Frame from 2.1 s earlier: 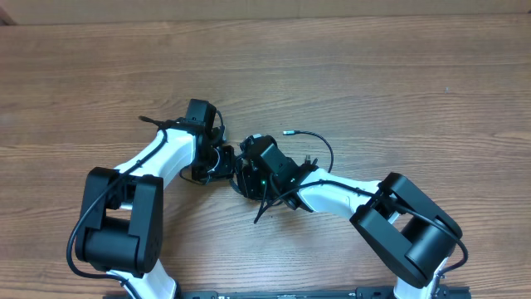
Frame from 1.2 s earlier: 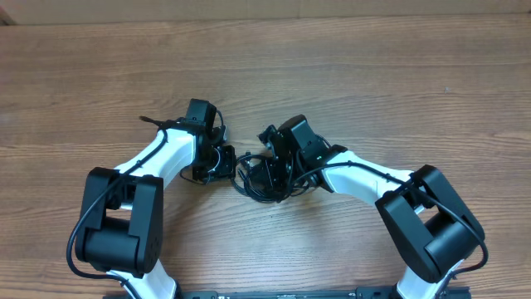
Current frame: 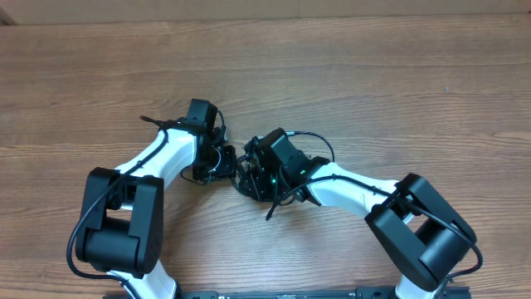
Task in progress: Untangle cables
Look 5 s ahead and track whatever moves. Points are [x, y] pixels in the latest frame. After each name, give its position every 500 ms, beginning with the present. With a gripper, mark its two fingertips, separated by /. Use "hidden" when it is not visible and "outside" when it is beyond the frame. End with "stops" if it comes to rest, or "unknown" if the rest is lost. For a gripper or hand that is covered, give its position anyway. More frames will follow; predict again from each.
tangled black cables: [274, 170] [274, 170] [274, 170] [277, 170] [281, 169] [284, 168] [288, 168] stops
robot's left gripper: [230, 176]/[234, 175] [229, 176]/[235, 175] [229, 176]/[235, 175] [229, 176]/[237, 175] [234, 179]/[249, 175] [252, 180]/[261, 176] [248, 185]/[259, 177] stops
robot's right gripper: [242, 186]/[252, 181] [245, 183]/[251, 180] [249, 183]/[249, 183] [252, 179]/[252, 179] [258, 174]/[258, 174] [260, 171]/[260, 171] [267, 166]/[267, 166] [273, 167]/[273, 167] [278, 167]/[278, 167] [275, 167]/[283, 168] [278, 173]/[289, 174]

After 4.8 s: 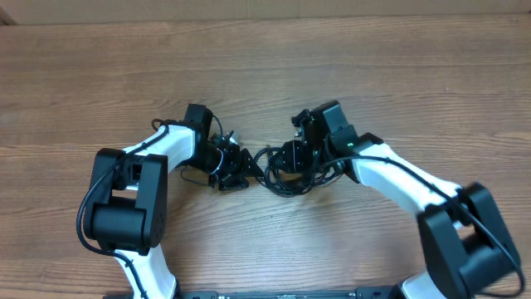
robot's left gripper: [246, 186]/[260, 176] [246, 186]/[259, 177] [240, 180]/[255, 171] [230, 174]/[254, 168] [216, 162]/[244, 162] [221, 159]/[250, 161] [230, 161]/[261, 167] [220, 161]/[255, 165] stops
robot's right gripper: [273, 163]/[282, 164] [282, 177]/[295, 179] [279, 159]/[312, 164] [281, 161]/[314, 166] [281, 161]/[314, 166] [281, 161]/[314, 166] [280, 160]/[313, 165] [299, 162]/[335, 167] [302, 172]/[338, 172] [301, 174]/[337, 172] [302, 165]/[337, 162]

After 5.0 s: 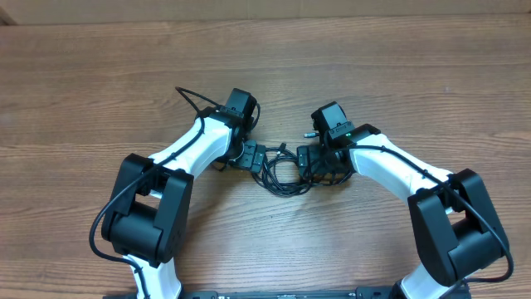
tangled black cables: [295, 168] [295, 168] [293, 167] [288, 165] [278, 163] [264, 163] [246, 168] [240, 172] stops
robot's left gripper: [219, 160]/[254, 167] [218, 160]/[253, 166] [218, 160]/[253, 166] [209, 165]/[245, 166] [185, 167]/[221, 161] [166, 179]/[199, 163] [147, 189]/[178, 167] [178, 169]/[214, 160] [186, 166]/[222, 160] stops
robot's right gripper: [302, 165]/[337, 162] [303, 165]/[339, 163] [305, 165]/[340, 162] [307, 166]/[342, 162] [308, 165]/[344, 162] [313, 165]/[349, 161] [315, 165]/[352, 161] [298, 154]/[334, 148] [298, 176]/[333, 169] stops

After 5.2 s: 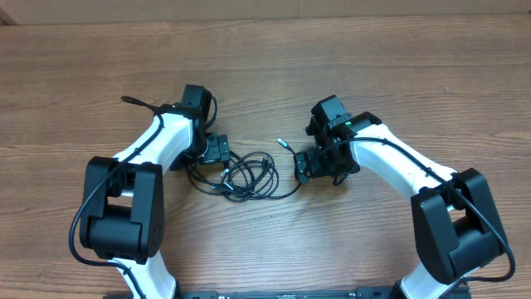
tangled black cables: [243, 174] [243, 174] [243, 174] [243, 174] [243, 174] [243, 174] [250, 176] [280, 194] [280, 194] [280, 192] [281, 189]
robot's left gripper: [186, 166]/[222, 160] [186, 166]/[222, 159] [186, 165]/[222, 158] [182, 162]/[215, 152] [181, 161]/[212, 149] [185, 176]/[218, 165] [190, 181]/[208, 177] [237, 183]/[242, 183] [231, 174]/[247, 171] [230, 173]/[251, 171] [212, 173]/[240, 170]
robot's right gripper: [298, 176]/[333, 169] [292, 163]/[326, 156] [276, 143]/[308, 144] [270, 165]/[279, 167] [259, 181]/[282, 181] [269, 152]/[273, 152] [257, 175]/[270, 175] [251, 185]/[264, 185] [273, 177]/[302, 169] [282, 188]/[311, 166] [284, 181]/[311, 157]

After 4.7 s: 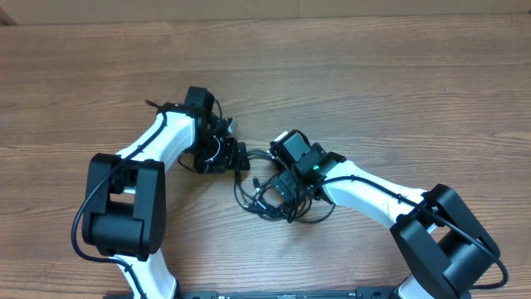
tangled black cables: [280, 190] [282, 187] [283, 183] [283, 179] [274, 176] [266, 173] [265, 177] [267, 184] [266, 191] [264, 197] [263, 197]
robot's left gripper: [223, 171]/[247, 168] [207, 177]/[237, 175] [205, 179]/[242, 179] [185, 185]/[222, 181] [153, 195]/[187, 177] [205, 151]/[234, 143] [225, 153]/[248, 148] [234, 161]/[246, 158] [234, 161]/[247, 158] [226, 161]/[243, 155] [225, 161]/[244, 154]
robot's right gripper: [283, 181]/[312, 158] [284, 184]/[310, 157] [285, 187]/[309, 159] [306, 171]/[337, 152] [327, 164]/[361, 154] [308, 152]/[341, 146] [292, 184]/[305, 183] [267, 199]/[281, 204] [249, 217]/[269, 219] [265, 200]/[265, 200] [250, 221]/[267, 216]

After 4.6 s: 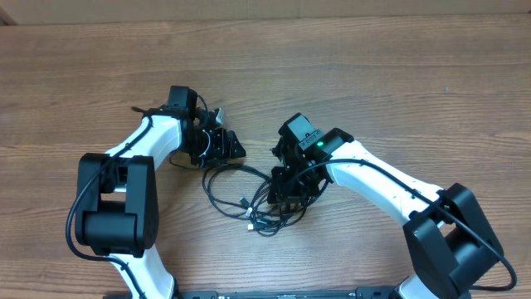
tangled black cables: [264, 199] [263, 197] [262, 195] [261, 194] [262, 194] [263, 194] [265, 191] [268, 188] [273, 180] stops
robot's left gripper: [225, 161]/[243, 155] [225, 161]/[244, 154] [224, 160]/[244, 153] [224, 160]/[245, 153] [224, 160]/[245, 152] [224, 159]/[245, 152] [224, 159]/[246, 152] [224, 159]/[246, 152] [223, 160]/[246, 152] [219, 161]/[244, 152] [218, 173]/[253, 169]
robot's right gripper: [270, 201]/[276, 201] [254, 227]/[273, 220] [261, 233]/[274, 218] [260, 225]/[266, 214] [261, 234]/[264, 222] [264, 225]/[265, 221] [276, 208]/[279, 202] [272, 214]/[279, 200] [282, 197]/[293, 188] [285, 199]/[308, 186] [284, 187]/[315, 182]

